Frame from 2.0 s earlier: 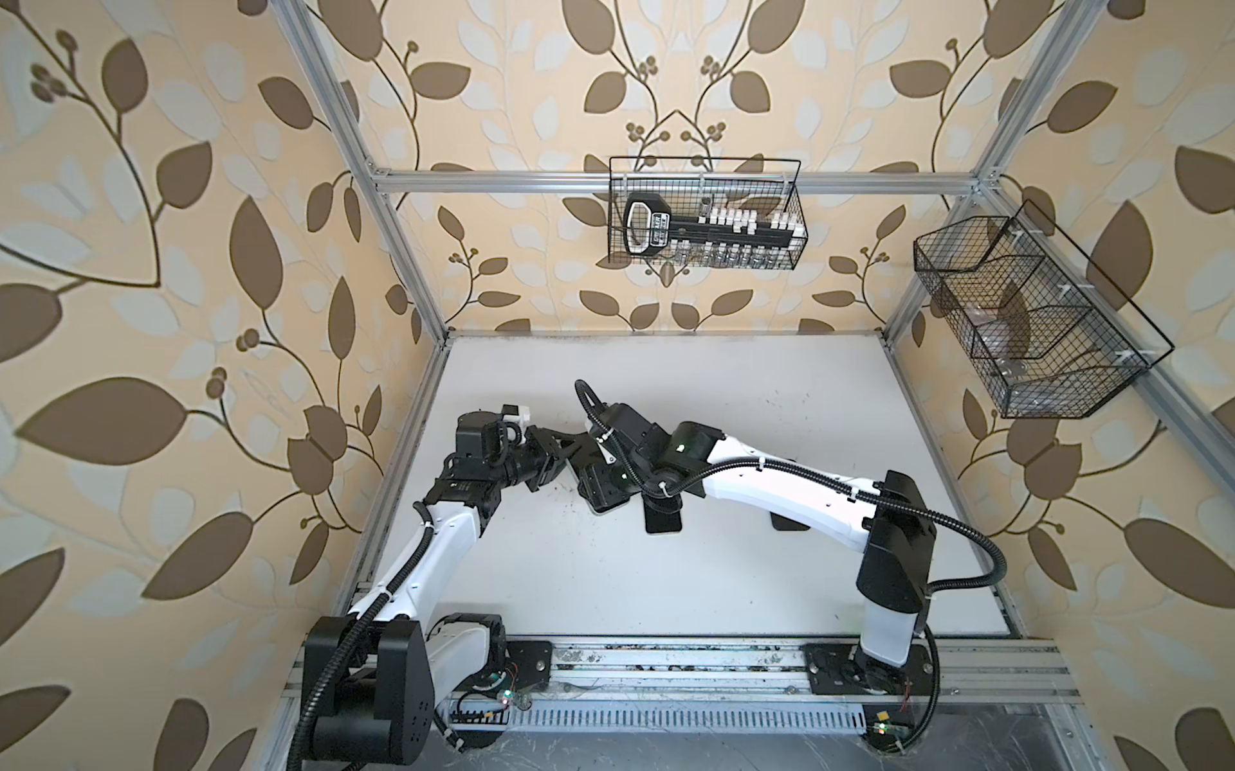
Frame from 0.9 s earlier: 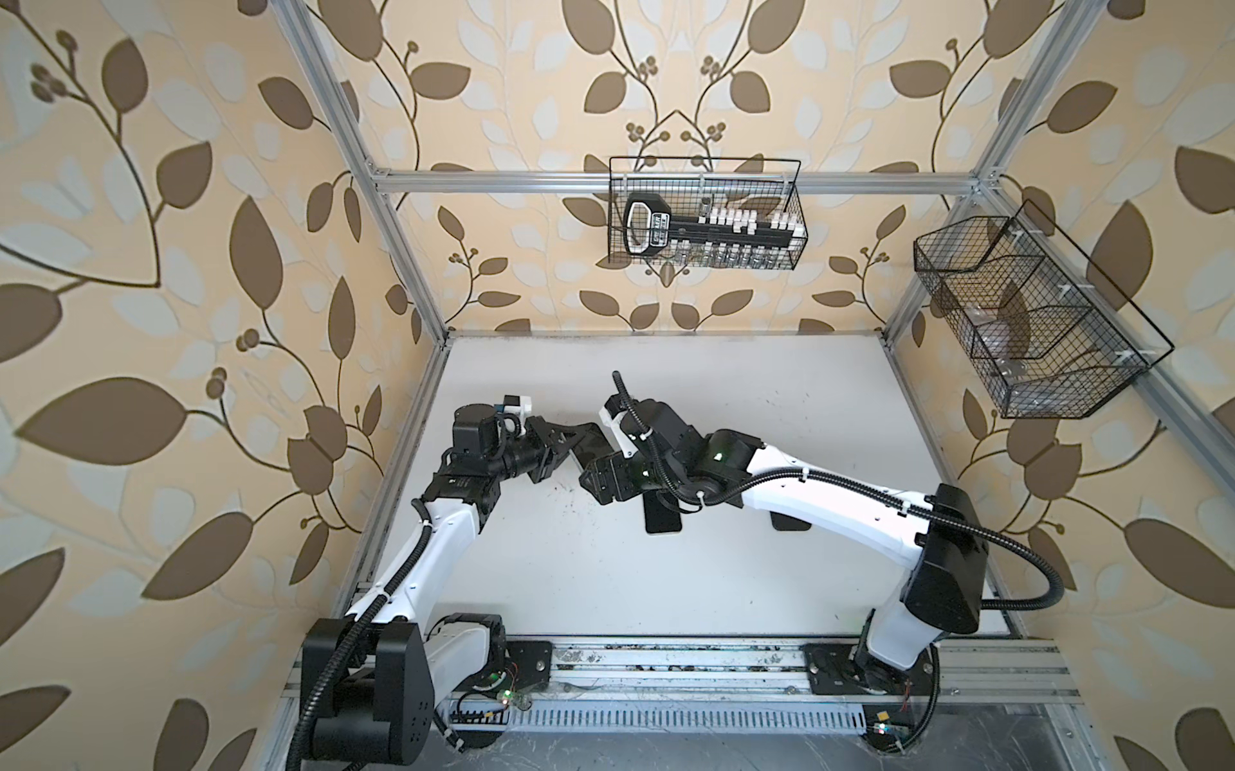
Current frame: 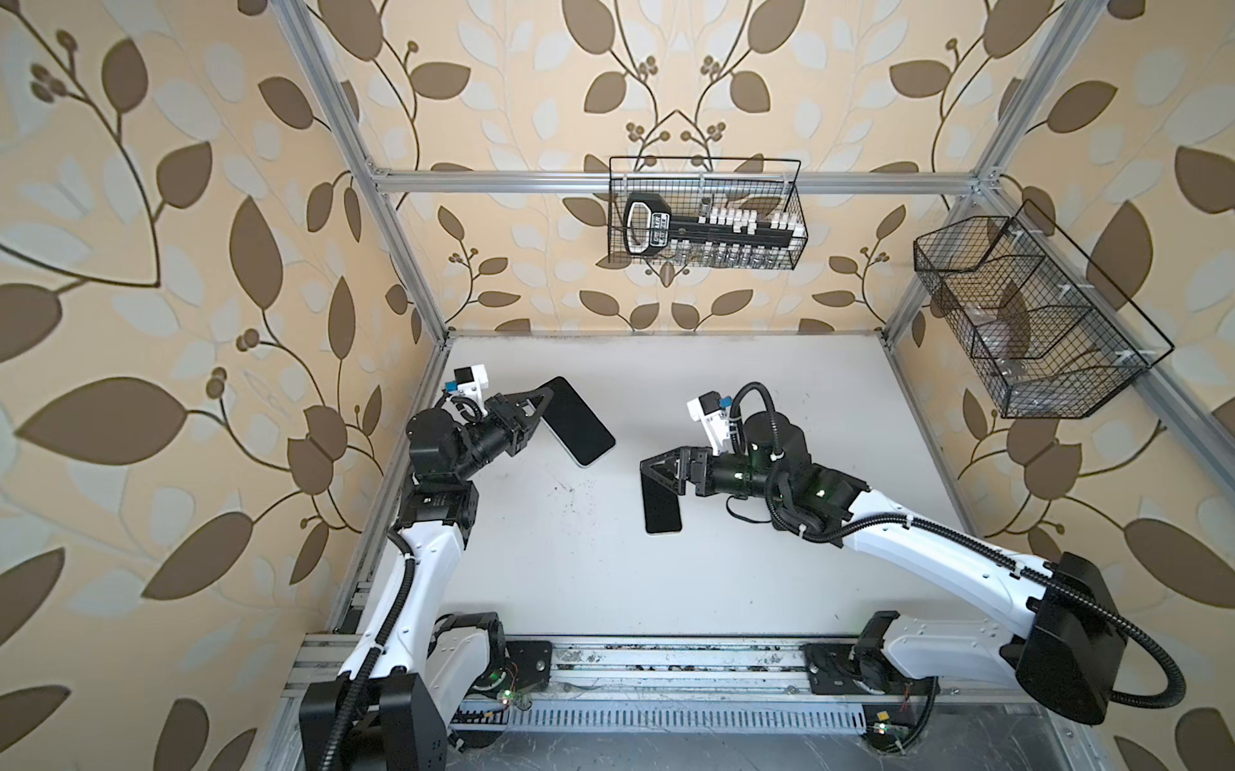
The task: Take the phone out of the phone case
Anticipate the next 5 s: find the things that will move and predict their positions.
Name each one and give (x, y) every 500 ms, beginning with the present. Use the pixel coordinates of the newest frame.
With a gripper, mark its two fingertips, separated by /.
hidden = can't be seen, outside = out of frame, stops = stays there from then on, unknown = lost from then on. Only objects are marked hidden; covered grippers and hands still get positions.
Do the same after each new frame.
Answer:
black phone in light blue case: (573, 420) (585, 418) (583, 418) (583, 416) (585, 414) (585, 414) (585, 414) (588, 414) (592, 413) stops
right gripper: (641, 466)/(646, 461) (602, 482)/(610, 476) (587, 466)/(594, 461) (579, 451)/(587, 447) (577, 449)/(585, 443) (579, 451)/(587, 445) (581, 451)/(589, 445) (583, 452)/(592, 445) (585, 453)/(594, 445) stops

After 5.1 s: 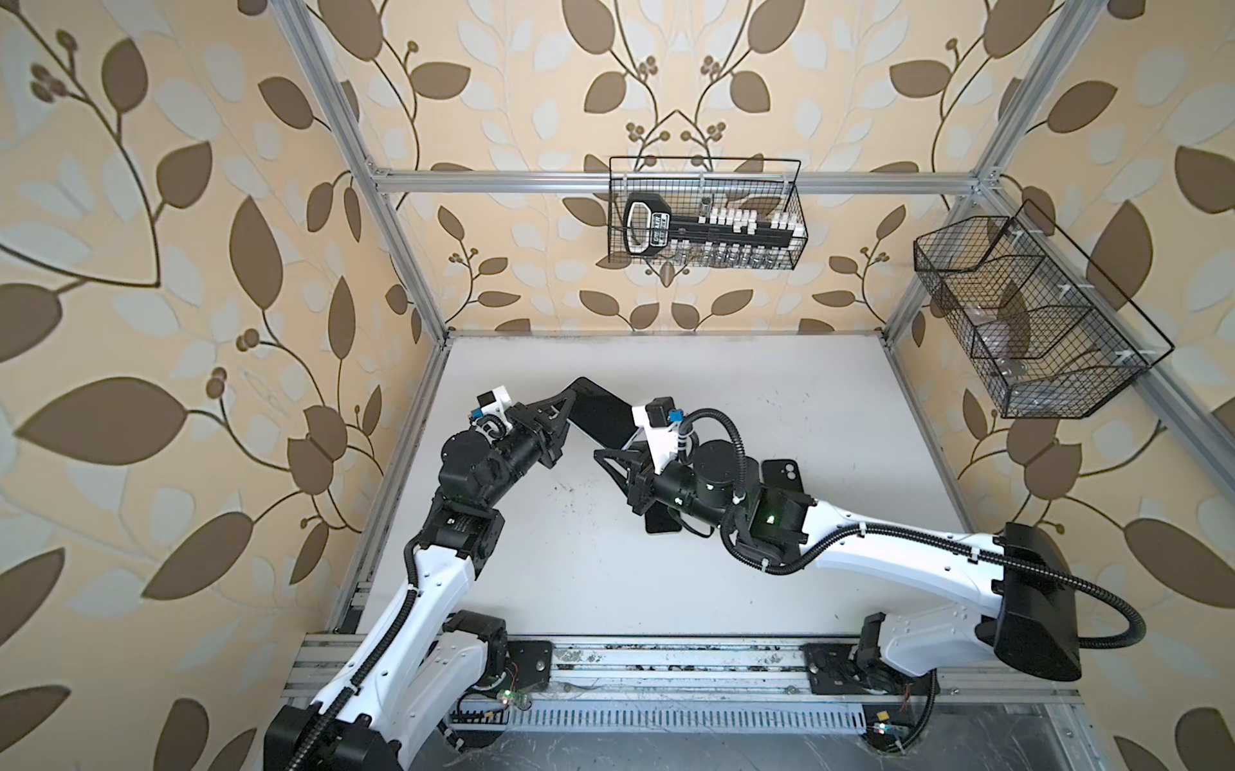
black phone in light blue case: (600, 414) (602, 425) (604, 427) (605, 424) (604, 419) (604, 418) (602, 417) (600, 415) (601, 414) (611, 407) (625, 407)
left gripper: (575, 391)/(571, 403) (576, 401)/(573, 413) (578, 405)/(574, 416) (578, 402)/(574, 414) (577, 398)/(573, 410) (576, 397)/(573, 408) (575, 395)/(571, 407) (575, 395)/(571, 407) (575, 395)/(571, 407) (586, 383)/(582, 394) (610, 373)/(606, 383)
right gripper: (592, 455)/(604, 449) (607, 465)/(618, 456) (622, 470)/(640, 455) (621, 474)/(641, 454) (601, 472)/(618, 457) (593, 464)/(614, 454) (596, 458)/(615, 452) (599, 455)/(617, 449) (605, 455)/(622, 447) (630, 456)/(649, 438) (663, 465)/(677, 440)

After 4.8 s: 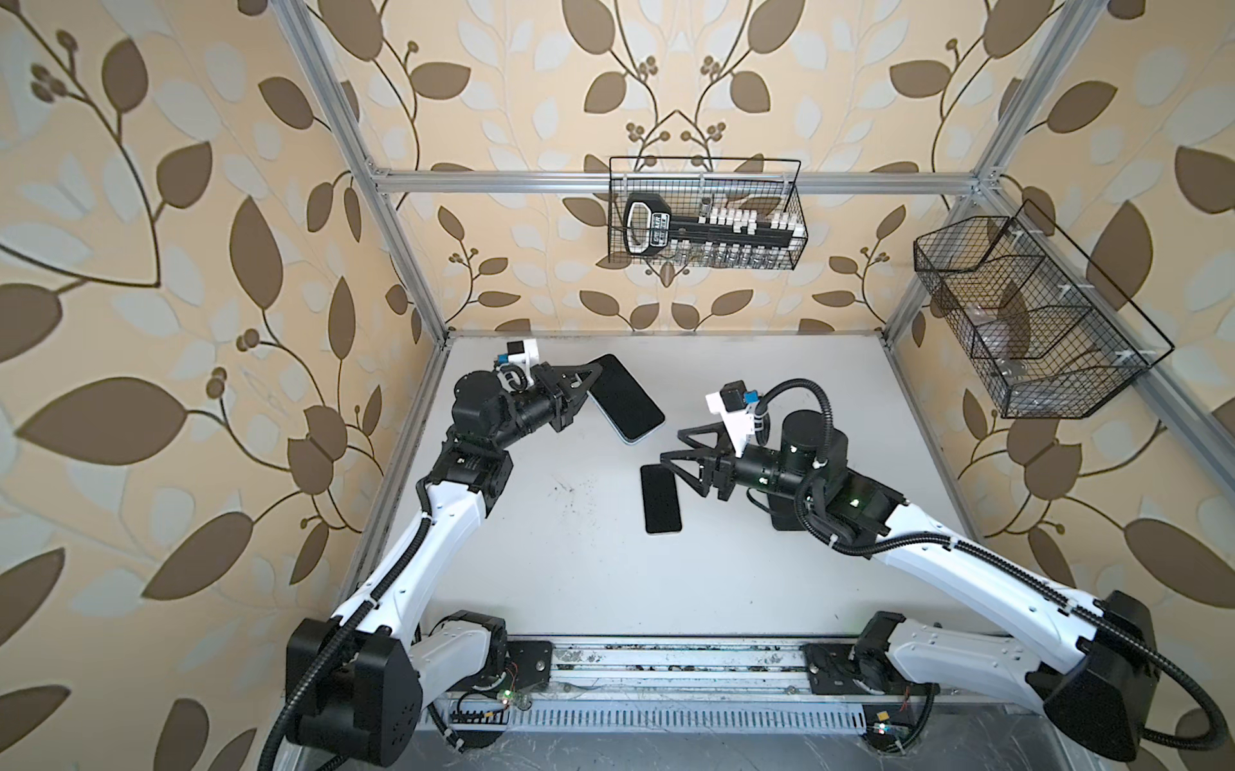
black phone in light blue case: (623, 397) (626, 419) (626, 433) (625, 438) (624, 441) (622, 446) (620, 450) (618, 446) (624, 436) (629, 428) (629, 427)
left gripper: (600, 366)/(596, 378) (621, 381)/(617, 390) (631, 391)/(627, 398) (631, 395)/(627, 403) (631, 398)/(627, 406) (631, 402)/(627, 410) (633, 404)/(629, 412) (638, 399)/(632, 406) (641, 389)/(636, 396) stops
right gripper: (660, 457)/(677, 432) (667, 475)/(676, 449) (652, 490)/(661, 463) (635, 500)/(647, 473) (633, 500)/(645, 476) (633, 500)/(643, 480) (631, 504)/(640, 488) (625, 503)/(634, 488) (632, 491)/(640, 472) stops

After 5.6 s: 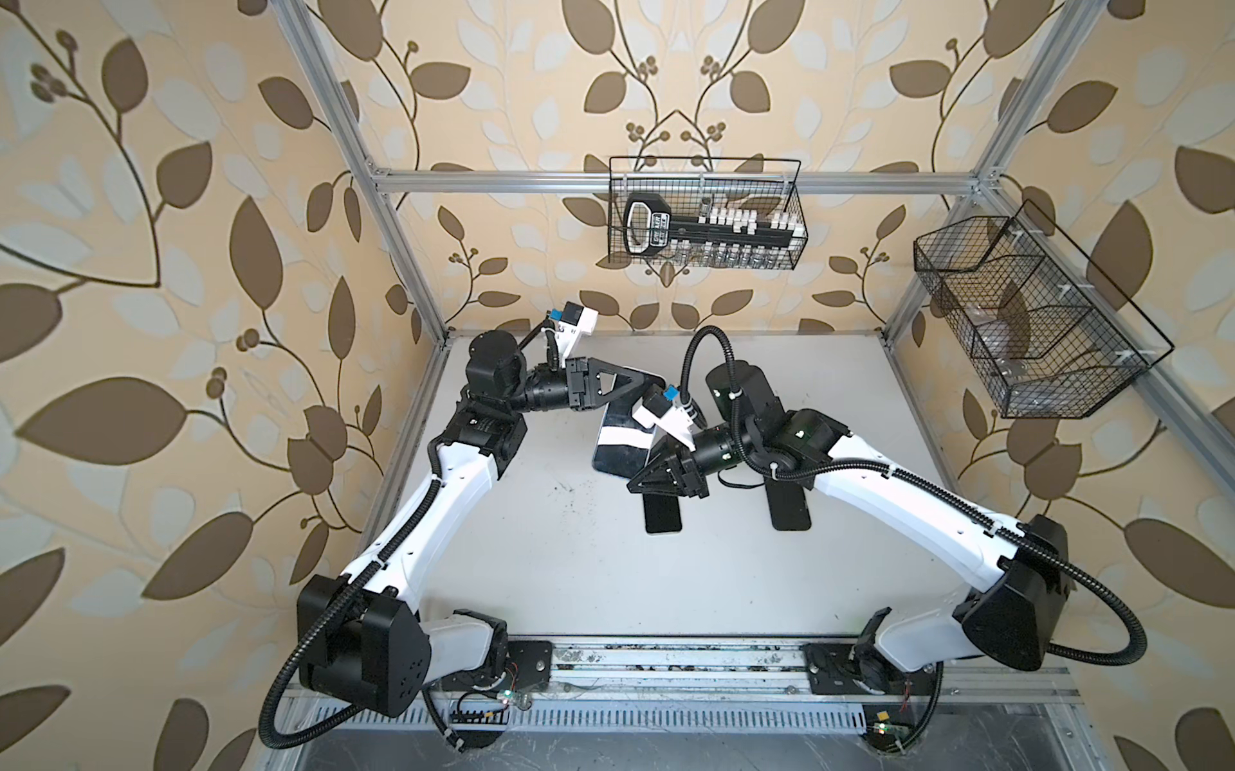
right gripper: (627, 488)/(637, 472) (623, 492)/(633, 478) (618, 493)/(626, 481) (618, 490)/(625, 479) (622, 482)/(630, 472) (624, 478)/(632, 469) (622, 479)/(629, 470) (619, 480)/(627, 470) (629, 465)/(637, 457) (648, 447)/(660, 426) (664, 460)/(678, 447)

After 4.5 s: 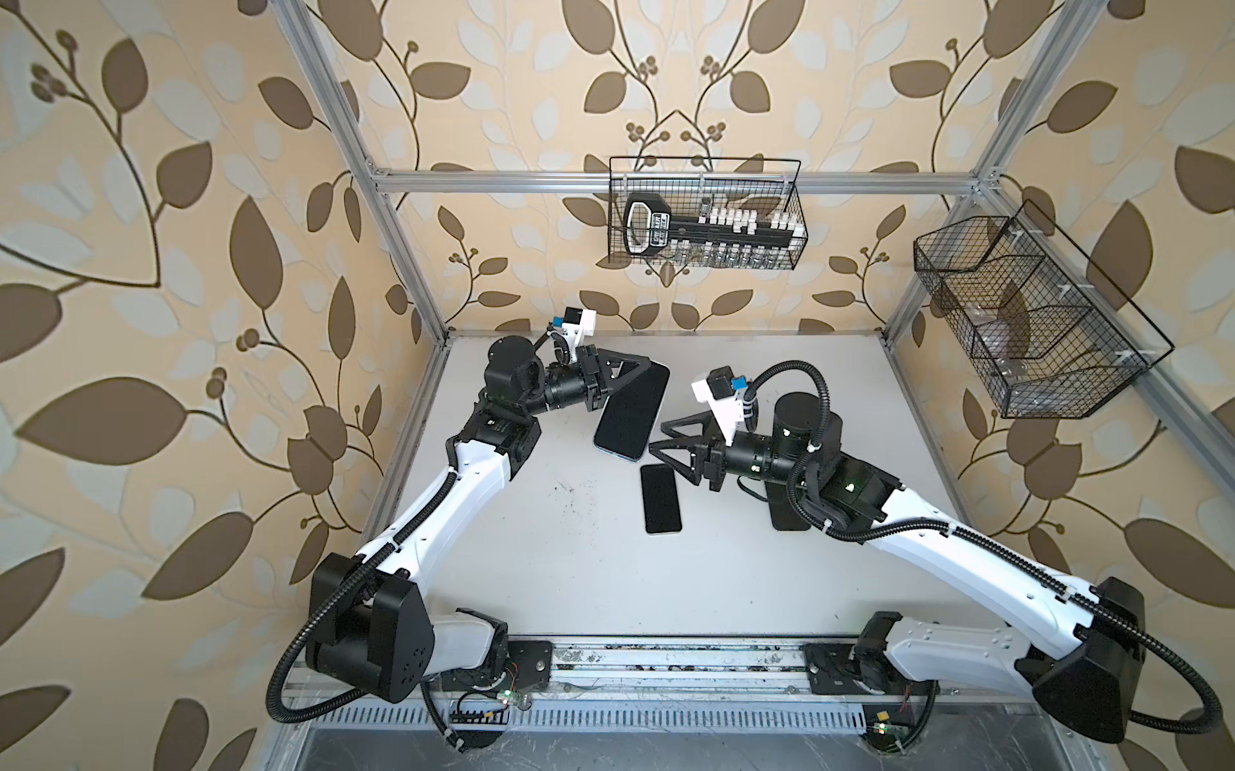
left gripper: (650, 360)/(645, 370) (628, 370)/(624, 381) (606, 376)/(602, 387) stops
right gripper: (648, 447)/(660, 426) (664, 460)/(678, 447) (642, 470)/(653, 463) (626, 469)/(635, 463) (620, 466)/(628, 460) stops

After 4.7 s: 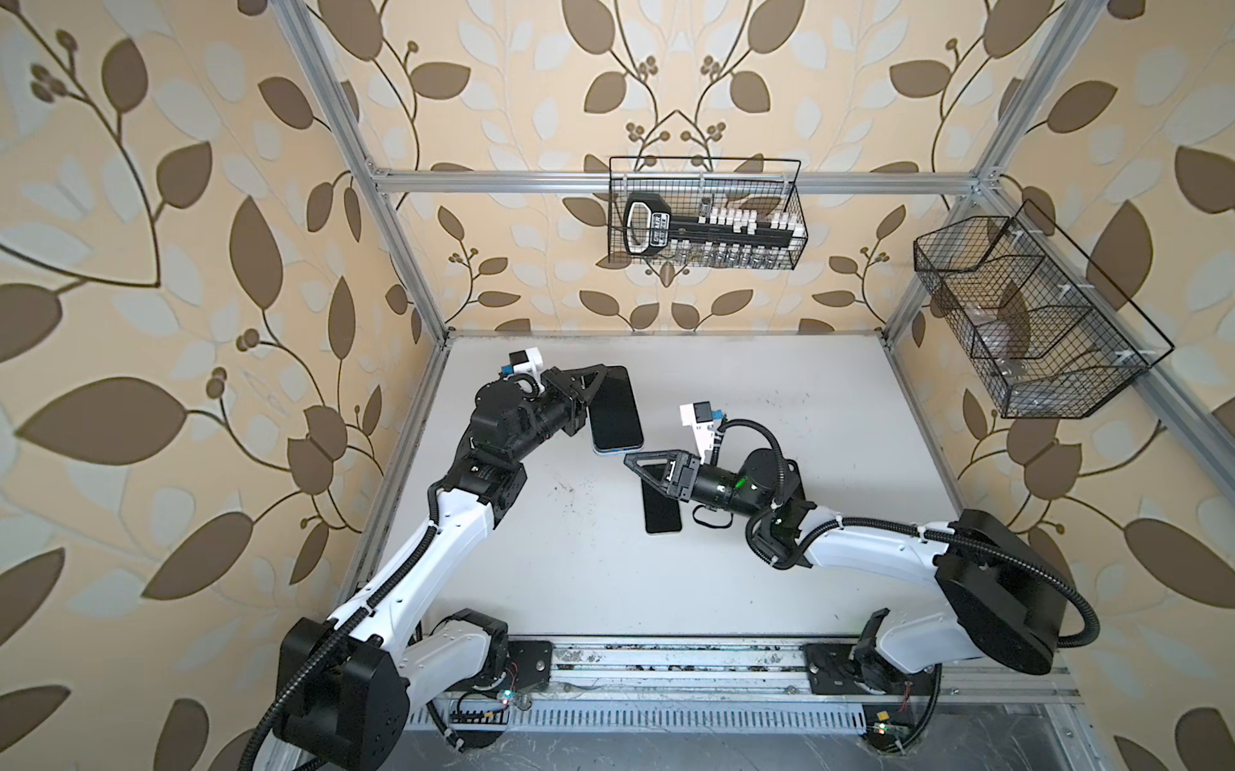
right gripper: (623, 459)/(629, 453) (623, 459)/(630, 453) (623, 459)/(630, 453) (623, 458)/(631, 452) (622, 455)/(629, 449) (621, 453)/(627, 447) (621, 453)/(627, 447) (629, 453)/(634, 436) stops

